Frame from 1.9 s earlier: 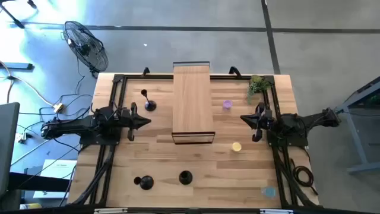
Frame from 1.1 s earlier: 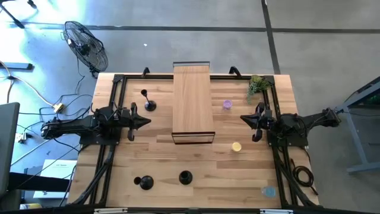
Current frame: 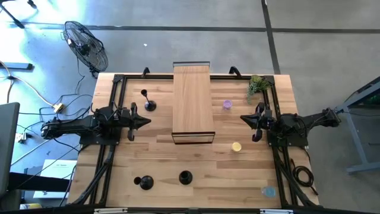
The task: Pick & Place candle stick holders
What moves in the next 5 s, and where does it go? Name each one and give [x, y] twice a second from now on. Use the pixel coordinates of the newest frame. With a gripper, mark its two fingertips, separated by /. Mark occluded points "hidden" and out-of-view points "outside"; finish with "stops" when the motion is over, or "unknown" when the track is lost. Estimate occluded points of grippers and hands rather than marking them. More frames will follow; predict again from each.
robot's left gripper: [151, 122]/[151, 122] [151, 123]/[151, 123] [151, 123]/[151, 123] [151, 121]/[151, 121] [148, 110]/[148, 110] [130, 97]/[130, 97] [127, 87]/[130, 91] [123, 83]/[128, 89] [127, 85]/[132, 92] [117, 81]/[123, 87] [115, 71]/[123, 77]
robot's right gripper: [240, 117]/[240, 117] [240, 117]/[240, 117] [240, 117]/[240, 117] [240, 116]/[240, 116] [241, 114]/[241, 113] [242, 111]/[242, 111] [242, 111]/[242, 111] [242, 111]/[243, 109] [248, 105]/[248, 103] [252, 100]/[253, 98] [251, 100]/[252, 98]

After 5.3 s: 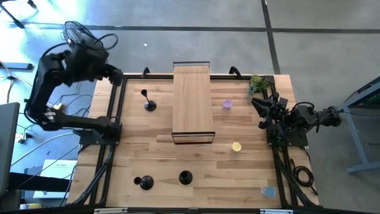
robot's left gripper: [115, 67]/[123, 71] [134, 70]/[141, 72] [137, 83]/[144, 86] [134, 91]/[141, 94] [139, 89]/[145, 91] [140, 90]/[146, 93] [141, 90]/[147, 94] [140, 95]/[146, 98] stops

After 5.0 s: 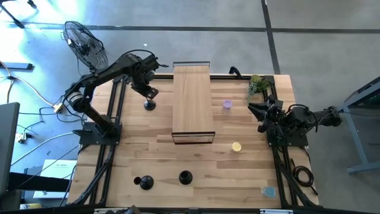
black thin-stemmed candlestick holder: [148, 100] [150, 90] [154, 81] [165, 82] [177, 82] [188, 84] [200, 89] [204, 91] [206, 92] stops
robot's left gripper: [142, 95]/[146, 97] [139, 87]/[143, 90] [144, 76]/[148, 79] [148, 75]/[152, 78] [158, 75]/[161, 79] [178, 80]/[180, 86] [188, 85]/[190, 91] [194, 88]/[196, 93] stops
robot's right gripper: [248, 106]/[248, 104] [250, 104]/[250, 102] [252, 100]/[254, 96] [248, 101]/[251, 92] [237, 96]/[242, 86] [226, 101]/[230, 90] [215, 98]/[217, 88] [205, 100]/[207, 90] [202, 98]/[204, 88] [202, 96]/[204, 89] [203, 93]/[204, 92]

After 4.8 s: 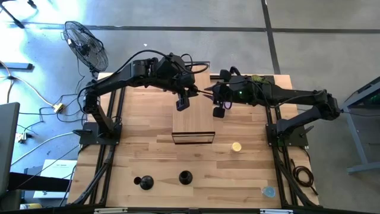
black thin-stemmed candlestick holder: [208, 93] [208, 93] [212, 89] [233, 79] [242, 76] [238, 80] [228, 75] [215, 66] [207, 61] [205, 63] [203, 64]
robot's left gripper: [196, 89]/[197, 94] [196, 88]/[197, 94] [197, 83]/[198, 90] [182, 71]/[183, 79] [170, 67]/[172, 75] [159, 65]/[161, 73] [160, 69]/[162, 77] [160, 67]/[161, 74] [159, 66]/[161, 74] [161, 66]/[163, 73] [165, 66]/[167, 73]
robot's right gripper: [203, 94]/[204, 90] [204, 93]/[204, 93] [207, 91]/[207, 91] [225, 79]/[225, 79] [263, 70]/[263, 70] [243, 80]/[243, 79] [223, 73]/[223, 73] [207, 66]/[207, 66] [202, 59]/[202, 59] [202, 62]/[202, 61] [199, 62]/[199, 62]

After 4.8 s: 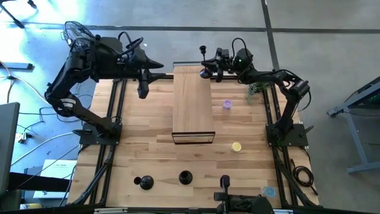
robot's left gripper: [164, 66]/[166, 74] [164, 66]/[167, 74] [163, 65]/[166, 72] [163, 65]/[166, 73] [163, 65]/[166, 73] [163, 65]/[166, 73] [163, 65]/[166, 73] [163, 68]/[165, 76] [163, 69]/[165, 77] [169, 72]/[171, 80] [171, 78]/[172, 86]
robot's right gripper: [201, 62]/[201, 62] [197, 60]/[197, 60] [196, 64]/[196, 64] [196, 66]/[196, 66] [196, 68]/[196, 67] [196, 69]/[195, 65] [200, 65]/[201, 59] [212, 68]/[213, 61] [238, 82]/[239, 74] [249, 86]/[250, 78] [251, 101]/[248, 91]

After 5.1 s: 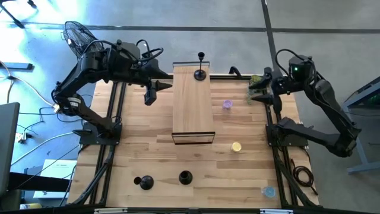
robot's right gripper: [250, 97]/[248, 87] [248, 93]/[248, 84] [248, 90]/[249, 81] [244, 89]/[245, 82] [243, 93]/[243, 84] [241, 91]/[242, 80] [247, 84]/[250, 70] [256, 70]/[266, 58] [243, 72]/[253, 61] [240, 88]/[248, 77] [236, 98]/[242, 87]

